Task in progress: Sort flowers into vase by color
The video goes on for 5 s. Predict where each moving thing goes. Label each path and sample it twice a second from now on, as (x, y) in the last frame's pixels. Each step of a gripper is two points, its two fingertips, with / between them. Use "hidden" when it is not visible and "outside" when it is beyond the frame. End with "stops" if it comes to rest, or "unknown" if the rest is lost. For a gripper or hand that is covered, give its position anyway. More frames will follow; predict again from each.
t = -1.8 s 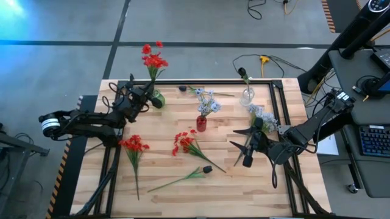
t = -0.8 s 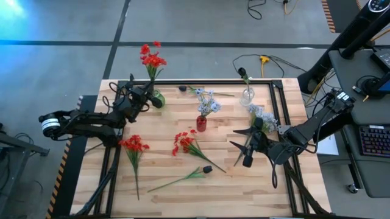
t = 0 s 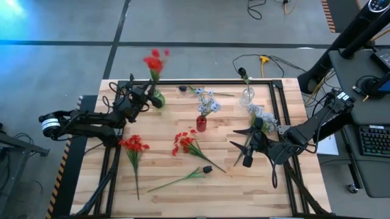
red flower bunch: (155, 66) (158, 76) stops
robot's left gripper: (152, 80)/(155, 82) (152, 80)/(156, 82) (153, 81)/(156, 83) (153, 82)/(156, 84) (152, 83)/(155, 86) (151, 85)/(154, 88) (157, 94)/(160, 97) (165, 114)/(167, 118) (168, 117)/(170, 122) (168, 119)/(170, 123) (164, 118)/(165, 122)
robot's right gripper: (230, 141)/(233, 132) (230, 141)/(233, 132) (230, 141)/(233, 132) (230, 141)/(233, 132) (230, 141)/(233, 132) (230, 141)/(233, 132) (230, 141)/(233, 132) (227, 144)/(230, 136) (228, 150)/(231, 144) (235, 152)/(241, 150) (247, 144)/(255, 144)

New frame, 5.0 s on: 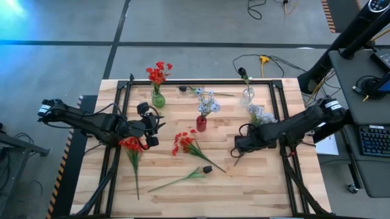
pale blue flower bunch: (261, 128) (261, 128) (261, 128) (261, 128) (261, 128) (258, 127) (256, 125) (254, 122) (247, 115) (244, 113) (234, 117)
pale blue flower bunch: (253, 120) (253, 120) (253, 120) (253, 120) (252, 120) (247, 119) (243, 119) stops
robot's right gripper: (247, 144)/(255, 144) (252, 140)/(259, 140) (253, 140)/(260, 140) (251, 139)/(258, 140) (249, 140)/(256, 141) (252, 141)/(254, 141) (257, 141)/(257, 141) (257, 137)/(258, 137) (247, 135)/(247, 135) (237, 133)/(237, 133) (230, 133)/(231, 133)

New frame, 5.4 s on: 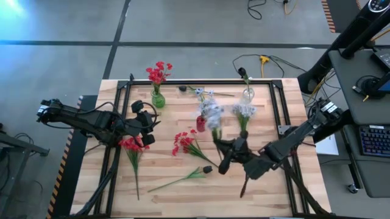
pale blue flower bunch: (213, 122) (198, 116) (196, 105) (197, 101) (197, 100) (201, 96) (205, 94) (203, 95) (201, 95) stops
robot's right gripper: (214, 141)/(214, 140) (196, 135)/(196, 134) (191, 118)/(191, 118) (193, 114)/(193, 113) (194, 112)/(195, 111) (200, 106)/(201, 106) (200, 105)/(201, 105) (199, 107)/(199, 106) stops

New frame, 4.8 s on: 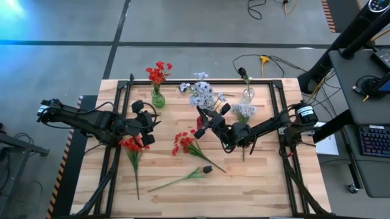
robot's left gripper: (159, 116)/(160, 121) (159, 116)/(160, 121) (159, 116)/(160, 121) (159, 116)/(160, 121) (159, 116)/(160, 121) (159, 116)/(160, 121) (159, 116)/(160, 121) (159, 116)/(161, 121) (171, 122)/(173, 127) (179, 125)/(182, 136) (192, 125)/(196, 136)

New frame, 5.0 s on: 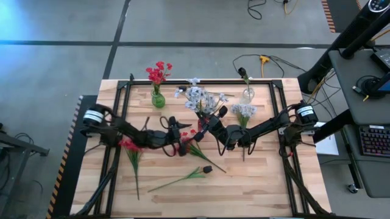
pale blue flower bunch: (194, 99) (194, 100) (193, 100) (193, 100) (193, 100) (191, 101) (187, 101) (186, 101) (186, 100) stops
robot's left gripper: (192, 125)/(196, 136) (195, 120)/(199, 130) stops

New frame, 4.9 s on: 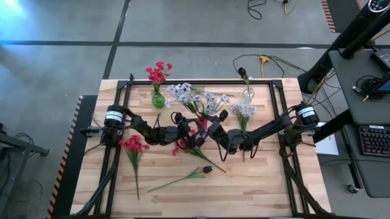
robot's left gripper: (197, 120)/(202, 129) (195, 121)/(200, 130) (190, 126)/(194, 137) (186, 120)/(190, 130) (186, 109)/(192, 118) (186, 105)/(192, 113) (188, 105)/(193, 114) (189, 106)/(192, 112) stops
robot's right gripper: (194, 118)/(199, 113) (195, 120)/(200, 114) (195, 121)/(200, 115) (202, 121)/(206, 116) (207, 119)/(211, 114) (208, 119)/(211, 113) (208, 119)/(212, 113) (208, 119)/(211, 114) (209, 125)/(211, 121) (213, 129)/(213, 129) (216, 121)/(216, 121)

